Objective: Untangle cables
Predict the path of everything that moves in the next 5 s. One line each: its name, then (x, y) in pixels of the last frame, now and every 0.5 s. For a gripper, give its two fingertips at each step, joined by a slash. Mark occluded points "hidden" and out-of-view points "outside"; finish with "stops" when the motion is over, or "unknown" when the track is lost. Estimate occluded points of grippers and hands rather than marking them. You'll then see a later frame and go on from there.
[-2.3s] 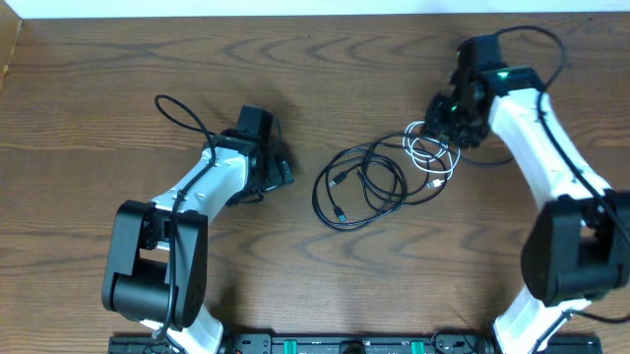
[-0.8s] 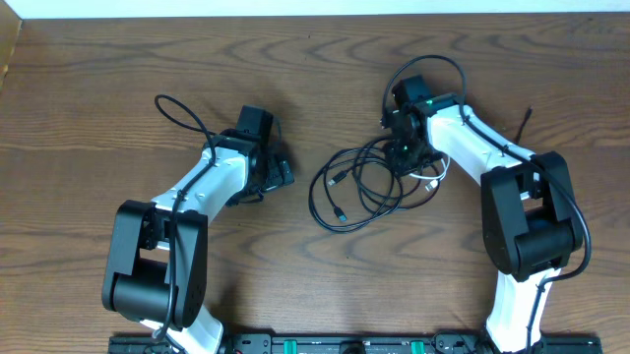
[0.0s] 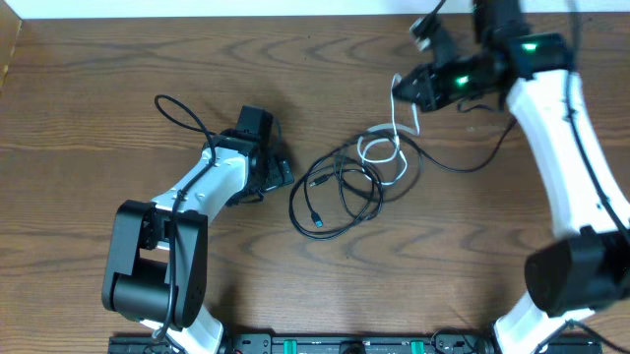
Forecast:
black cable bundle: (357, 182) (361, 181) (367, 183) (372, 186) stops
white cable: (392, 136) (426, 110) (509, 149) (496, 176) (496, 176) (496, 176) (493, 177) (488, 183) stops
robot's right gripper: (394, 93)/(394, 93) (505, 38)/(505, 38) outside (604, 96)/(628, 115) (457, 129)/(480, 139) (440, 172)/(457, 186) (445, 195)/(445, 195) (441, 213)/(441, 213) (476, 144)/(487, 152) (465, 160)/(493, 178) (469, 168)/(489, 181)

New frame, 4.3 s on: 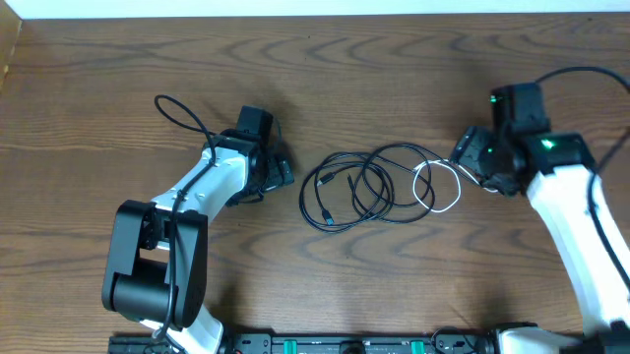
black cable bundle: (372, 186) (372, 186) (372, 186) (372, 186) (372, 186) (372, 186) (372, 186) (372, 186) (375, 184) (377, 183) (406, 175)
white cable: (486, 185) (486, 185) (487, 185) (491, 186) (491, 186) (491, 186) (491, 186) (491, 186) (493, 172) (495, 158) (525, 138)
robot's right gripper: (458, 153)/(491, 173) (471, 164)/(493, 179) (472, 172)/(492, 186) (487, 184)/(498, 192) (494, 149)/(494, 149) (565, 122)/(586, 139) (478, 170)/(517, 195) (474, 182)/(493, 192) (478, 188)/(478, 188) (506, 137)/(506, 137) (625, 95)/(625, 95)

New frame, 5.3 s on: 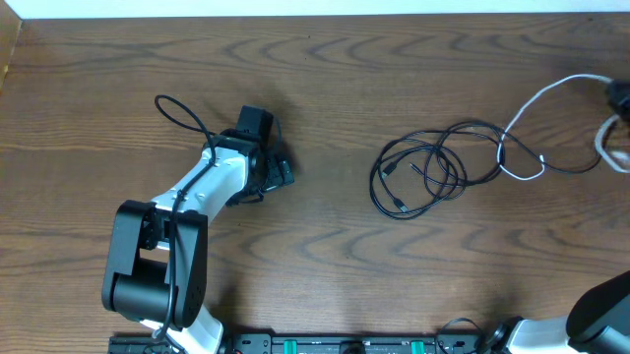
white cable: (556, 124) (549, 158) (567, 171) (541, 161) (525, 178) (515, 185) (518, 179) (504, 192) (508, 189) stops
robot's right gripper: (611, 90)/(611, 90) (626, 153)/outside (587, 95)/(619, 129) (551, 141)/(582, 183) (493, 147)/(509, 197) (497, 125)/(488, 174) (527, 100)/(530, 150) (500, 106)/(489, 158) (532, 79)/(539, 127) (520, 93)/(527, 131) (515, 104)/(522, 139)

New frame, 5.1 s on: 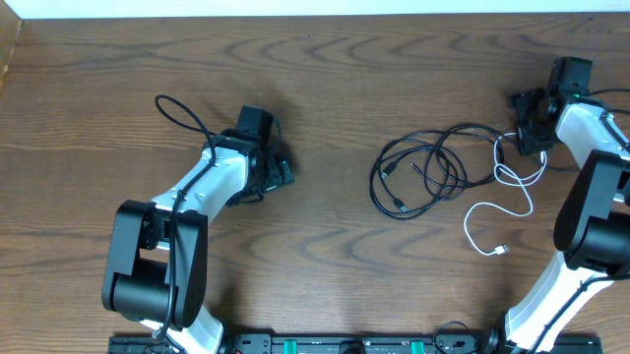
black cable bundle: (442, 169) (442, 169) (439, 168) (435, 165) (431, 166) (418, 170) (418, 172) stops
white cable: (509, 188) (509, 183) (509, 164) (511, 141) (496, 154) (470, 147) (470, 154) (470, 161) stops
robot's right gripper: (515, 108)/(521, 140) (515, 125)/(515, 125) (501, 106)/(501, 106) (528, 79)/(528, 79) (483, 143)/(483, 143) (454, 133)/(454, 133) (453, 181)/(453, 181) (449, 125)/(449, 125) (430, 135)/(461, 147) (454, 158)/(470, 162) (436, 146)/(457, 151)

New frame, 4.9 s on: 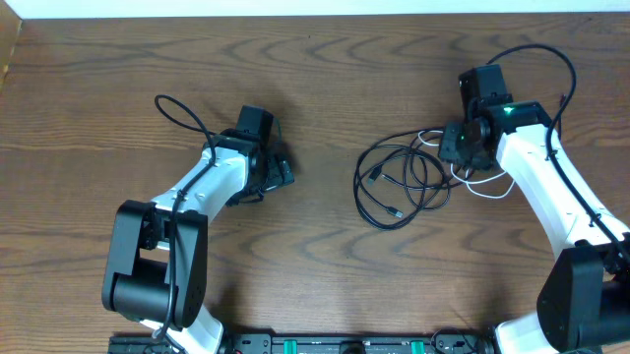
robot's right gripper: (445, 150)/(462, 154) (405, 151)/(438, 152) (399, 156)/(441, 159) (384, 153)/(430, 151) (381, 135)/(427, 133) (369, 163)/(414, 156) (382, 158)/(429, 148) (380, 126)/(426, 112) (397, 149)/(431, 141) (413, 147)/(422, 145) (410, 135)/(410, 135)

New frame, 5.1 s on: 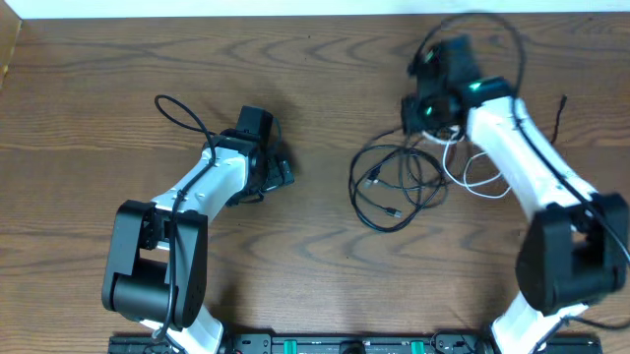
black cable bundle: (411, 174) (379, 174) stops
white cable: (465, 159) (406, 154) (406, 152) (441, 143) (433, 140) (399, 152) (393, 155) (394, 155) (394, 155) (393, 154) (391, 149)
robot's right gripper: (405, 116)/(405, 116) (373, 136)/(373, 136) (393, 119)/(393, 119) (472, 108)/(472, 108) (440, 82)/(440, 82) (363, 110)/(363, 110) (353, 103)/(363, 99) (378, 130)/(405, 131) (344, 150)/(377, 155) (343, 149)/(343, 149) (337, 135)/(337, 135)

